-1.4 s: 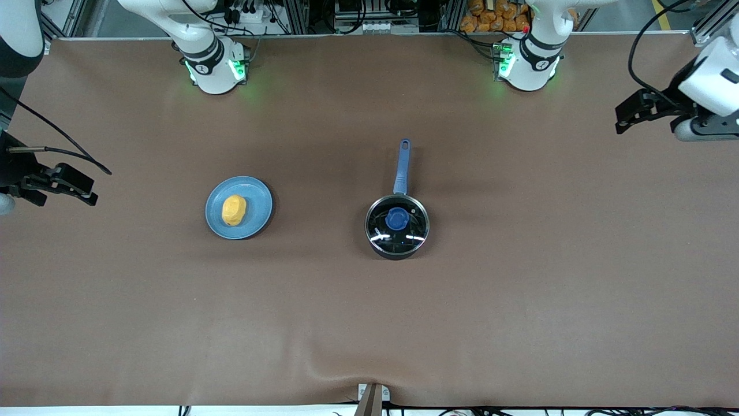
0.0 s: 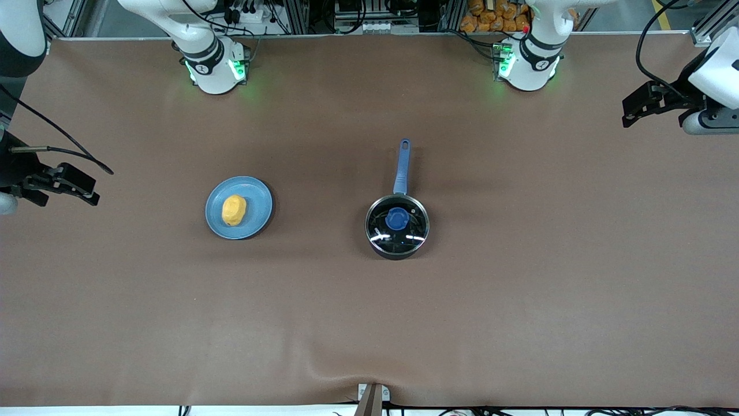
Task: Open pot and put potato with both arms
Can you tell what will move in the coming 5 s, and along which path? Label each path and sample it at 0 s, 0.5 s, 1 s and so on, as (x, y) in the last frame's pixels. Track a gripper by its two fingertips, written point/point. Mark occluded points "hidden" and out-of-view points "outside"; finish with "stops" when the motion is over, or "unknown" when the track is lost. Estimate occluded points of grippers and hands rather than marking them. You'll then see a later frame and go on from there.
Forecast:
robot's left gripper: (626, 124)/(677, 123) (623, 128)/(674, 127) (618, 129)/(668, 128) (601, 140)/(648, 141) (541, 164)/(584, 169) (444, 177)/(484, 177) (400, 211)/(435, 203) (390, 228)/(415, 205) (385, 229)/(403, 203) (388, 231)/(404, 207) (391, 230)/(402, 212)
robot's right gripper: (48, 202)/(96, 201) (48, 202)/(96, 201) (51, 203)/(99, 201) (47, 202)/(95, 201) (48, 199)/(96, 199) (72, 202)/(118, 200) (119, 211)/(158, 208) (148, 218)/(185, 214) (186, 214)/(219, 210) (212, 213)/(242, 210) (215, 213)/(245, 211)

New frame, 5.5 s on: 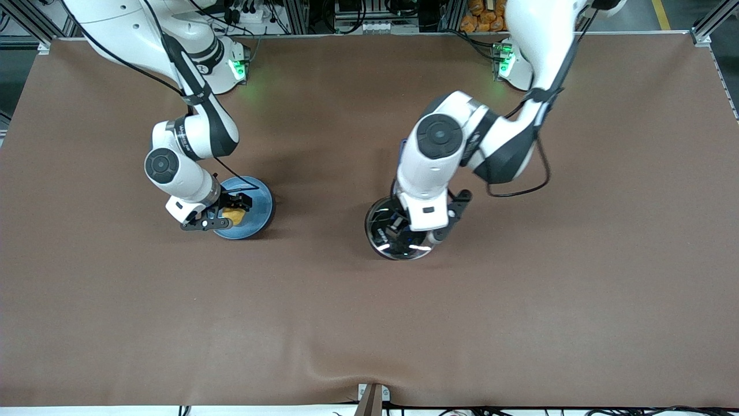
yellow potato: (233, 210) (233, 210) (217, 205) (193, 195) (177, 190) hidden (369, 213) (386, 227) (393, 228) stops
glass lid with blue knob: (400, 228) (469, 245) (511, 246) (540, 247) (549, 245) (558, 241) (565, 242) stops
robot's left gripper: (397, 232)/(411, 212) (465, 248)/(483, 230) (511, 254)/(529, 237) (535, 252)/(553, 238) (545, 247)/(564, 237) (552, 241)/(572, 234) (560, 241)/(580, 236) (566, 244)/(596, 237) (605, 218)/(646, 209) (657, 178)/(705, 165) (665, 139)/(714, 127)
robot's right gripper: (216, 211)/(245, 209) (223, 212)/(242, 211) (217, 209)/(236, 207) (182, 196)/(206, 193) (180, 191)/(206, 187) (295, 194)/(320, 193) (359, 212)/(381, 212) (377, 228)/(397, 229) (384, 228)/(403, 228) stops

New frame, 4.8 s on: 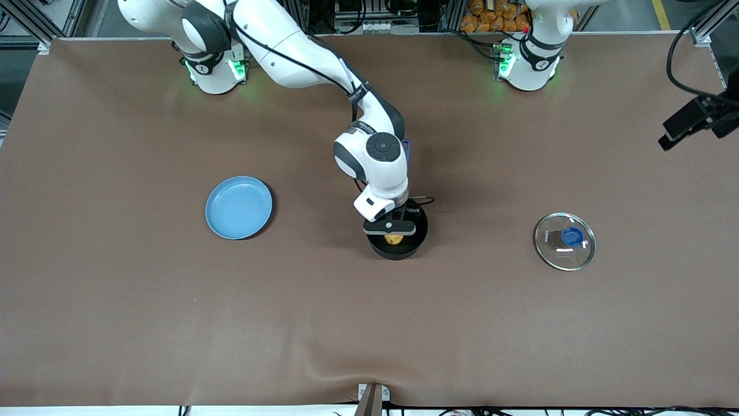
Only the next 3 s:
robot's left gripper: (664, 147)/(713, 134) (659, 147)/(706, 135) (653, 152)/(699, 140) (641, 156)/(687, 144) (638, 157)/(684, 146) (634, 152)/(681, 143) (636, 124)/(686, 117)
robot's right gripper: (384, 229)/(406, 230) (383, 229)/(410, 230) (362, 211)/(393, 213) (255, 188)/(293, 188) (130, 161)/(170, 157) (73, 152)/(117, 148) (53, 148)/(97, 145)

